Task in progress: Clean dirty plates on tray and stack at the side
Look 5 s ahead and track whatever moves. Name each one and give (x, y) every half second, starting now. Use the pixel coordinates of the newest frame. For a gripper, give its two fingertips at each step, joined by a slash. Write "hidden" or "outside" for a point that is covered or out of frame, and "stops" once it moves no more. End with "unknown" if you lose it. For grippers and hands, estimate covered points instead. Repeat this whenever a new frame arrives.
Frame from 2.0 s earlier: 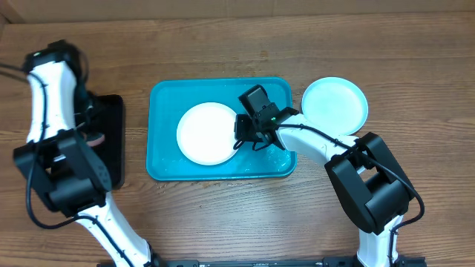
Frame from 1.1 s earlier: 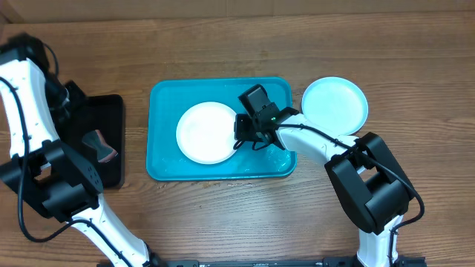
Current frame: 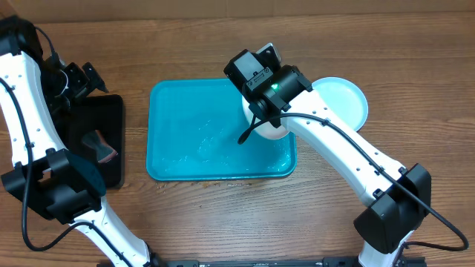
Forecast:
white plate: (268, 111) (277, 92) (256, 107) (304, 95) (336, 98) (336, 105) stops
robot's right gripper: (292, 86)/(292, 85) (292, 76)/(292, 76) (260, 88)/(260, 88) (342, 84)/(342, 84) (376, 101)/(377, 101) (343, 107)/(373, 119) (342, 131)/(378, 134) (344, 182)/(382, 181) (344, 177)/(382, 175) (328, 169)/(362, 152) (306, 180)/(334, 152)

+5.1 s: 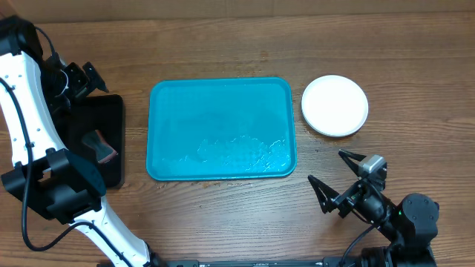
robot's left gripper: (80, 117)/(109, 90) (80, 117)/(109, 90) (80, 117)/(109, 90) (80, 117)/(109, 90) (80, 117)/(109, 90) (80, 117)/(109, 90) (80, 117)/(109, 90) (77, 115)/(106, 88) (91, 100)/(131, 78) (93, 120)/(138, 102) (119, 142)/(160, 137)
robot's right gripper: (307, 178)/(336, 151) (315, 171)/(350, 148) (322, 161)/(359, 145) (326, 159)/(364, 145) stops

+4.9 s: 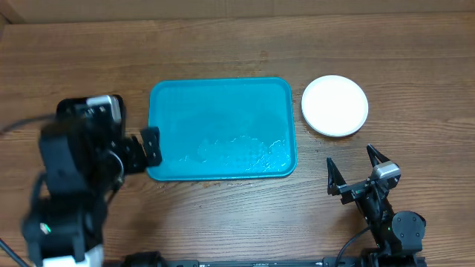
robot's left gripper: (115, 141)/(157, 134) (135, 160)/(173, 158) (137, 155)/(175, 156) (137, 152)/(175, 156) (125, 159)/(163, 155) (123, 160)/(161, 155) (127, 157)/(167, 157) (124, 158)/(164, 156) stops

